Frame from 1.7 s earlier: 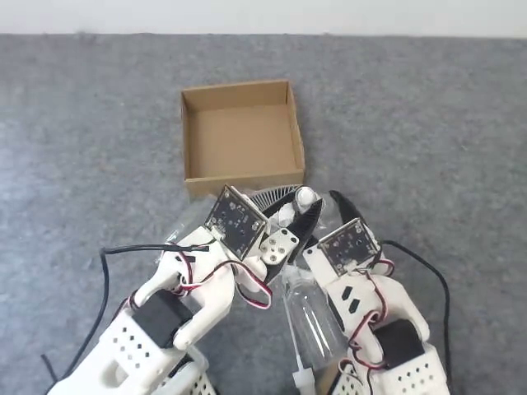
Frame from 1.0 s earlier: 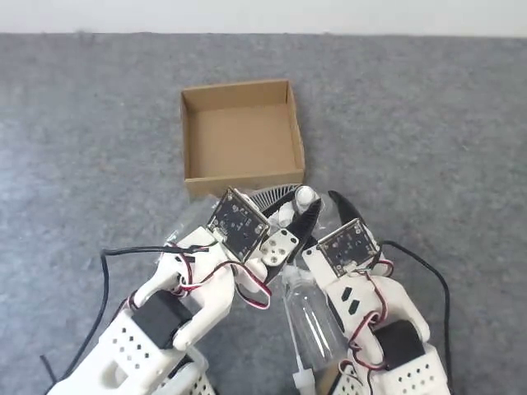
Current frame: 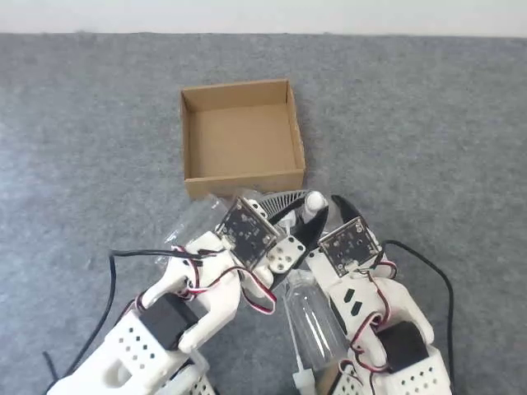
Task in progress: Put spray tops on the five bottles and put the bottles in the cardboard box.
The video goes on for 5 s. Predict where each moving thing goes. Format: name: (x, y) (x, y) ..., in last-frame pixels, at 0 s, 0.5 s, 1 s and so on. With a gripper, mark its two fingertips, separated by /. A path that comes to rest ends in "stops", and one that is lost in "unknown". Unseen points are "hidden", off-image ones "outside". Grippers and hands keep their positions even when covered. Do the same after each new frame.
clear bottle with spray top: (322, 221) (322, 221) (322, 222) (321, 220) (320, 218) (319, 218) (319, 218) (325, 214) (332, 201) (327, 174) (308, 140)
left gripper: (310, 192)/(328, 206) (307, 198)/(316, 216) (298, 201)/(300, 221) (262, 194)/(271, 205) (226, 187)/(241, 188) (177, 178)/(186, 178) (153, 173)/(158, 174) (151, 172)/(156, 173) stops
right gripper: (296, 215)/(332, 195) (295, 215)/(331, 195) (295, 215)/(331, 196) (295, 214)/(331, 195) (295, 213)/(331, 194) (295, 212)/(331, 193) (295, 212)/(331, 193) (298, 205)/(335, 184) (301, 190)/(341, 167) (296, 164)/(337, 140) (280, 132)/(320, 109)

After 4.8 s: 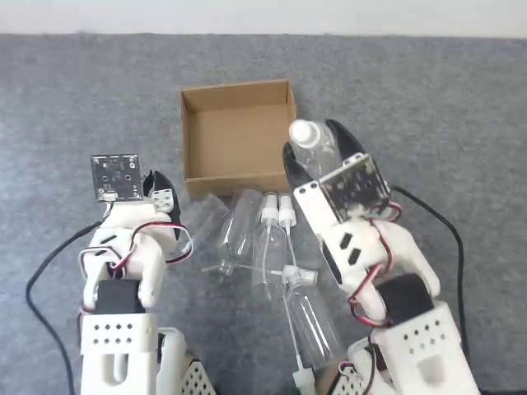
clear bottle with spray top: (315, 151) (298, 123) (281, 96) (263, 80) (244, 67) (215, 74) (203, 86) (198, 93) (199, 93) stops
left gripper: (152, 170)/(156, 171) (147, 171)/(152, 171) (143, 171)/(147, 171) (136, 172)/(141, 172) (129, 173)/(134, 173) stops
right gripper: (287, 142)/(327, 119) (270, 117)/(310, 95) (254, 91)/(294, 70) (236, 75)/(275, 58) (219, 63)/(254, 50) (194, 71)/(226, 60) (184, 82)/(214, 71) (179, 90)/(209, 78) (179, 90)/(211, 80) (181, 89)/(216, 81) (183, 88)/(220, 83)

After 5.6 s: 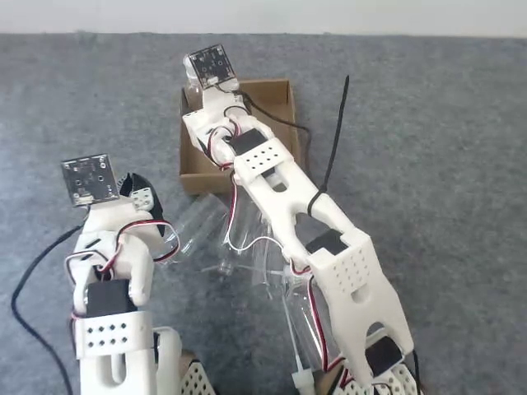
right gripper: (184, 94)/(222, 87) (196, 109)/(232, 96) (203, 118)/(240, 103) (206, 135)/(242, 118) (220, 155)/(256, 137) (235, 174)/(270, 156) (250, 196)/(284, 176) (263, 223)/(297, 201) (277, 252)/(310, 230) (273, 283)/(304, 258) (268, 301)/(297, 275)

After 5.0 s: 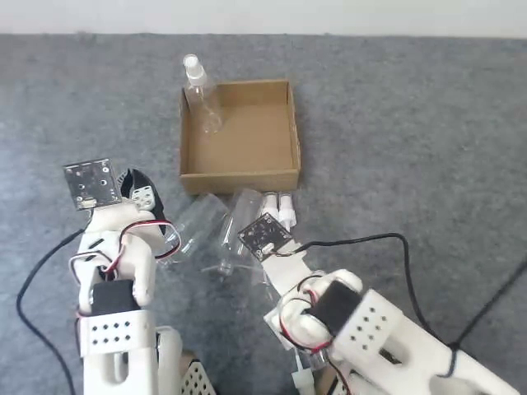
clear plastic bottle: (313, 322) (313, 322) (311, 323) (311, 323) (308, 324) (306, 325) (305, 324) (301, 320) (294, 309) (288, 300) (274, 280)
white spray top: (301, 365) (301, 365) (274, 368) stops
clear plastic bottle: (268, 262) (268, 262) (253, 263) stops
right gripper: (268, 301)/(297, 275) (272, 312)/(300, 286) (275, 308)/(307, 284) (278, 302)/(310, 279) (267, 309)/(295, 281) (263, 314)/(289, 285) (266, 315)/(290, 288) (264, 307)/(288, 283) (259, 296)/(285, 271) (254, 289)/(284, 262) (241, 274)/(272, 247)

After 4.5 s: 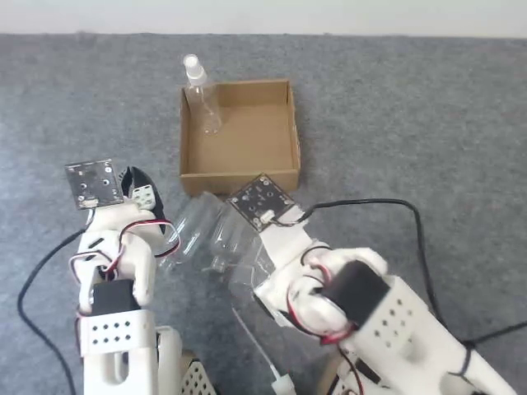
clear plastic bottle: (288, 300) (274, 280) (259, 260) (249, 248) (245, 248) (241, 244) (246, 242) (250, 242) (254, 241) (254, 240) (266, 230)
left gripper: (128, 166)/(133, 166) (133, 166)/(138, 166) (139, 165)/(143, 165) (147, 164)/(152, 164) (166, 163)/(171, 164) (206, 171)/(212, 172) (199, 172)/(205, 173) (206, 176)/(211, 178) (215, 181)/(220, 184) (226, 184)/(230, 186) (208, 181)/(213, 183)
right gripper: (254, 289)/(284, 262) (241, 274)/(272, 247) (227, 259)/(261, 232) (219, 251)/(253, 223) (218, 255)/(248, 223) (217, 252)/(245, 221) (222, 248)/(250, 217) (225, 247)/(254, 216) (228, 245)/(257, 216) (227, 246)/(256, 216) (239, 234)/(271, 205)

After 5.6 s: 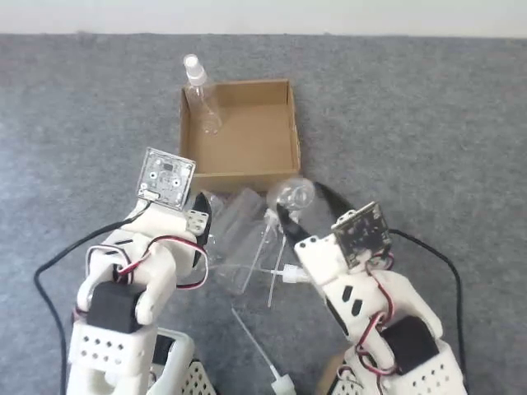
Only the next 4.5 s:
clear plastic bottle: (301, 206) (363, 179) (408, 176) (436, 174) (454, 178) stops
white spray top: (282, 272) (282, 272) (282, 272) (282, 272) (282, 272) hidden hidden (282, 272) (275, 263) hidden
left gripper: (196, 191)/(201, 193) (221, 204)/(227, 207) (249, 219)/(259, 229) (278, 235)/(288, 255) (294, 257)/(297, 280) (300, 266)/(302, 285) (300, 264)/(302, 280) (300, 263)/(302, 276) (292, 249)/(296, 261) (280, 233)/(286, 244)
right gripper: (277, 204)/(315, 182) (339, 169)/(381, 164) (388, 161)/(430, 168) (420, 156)/(461, 171) (440, 158)/(478, 179) stops

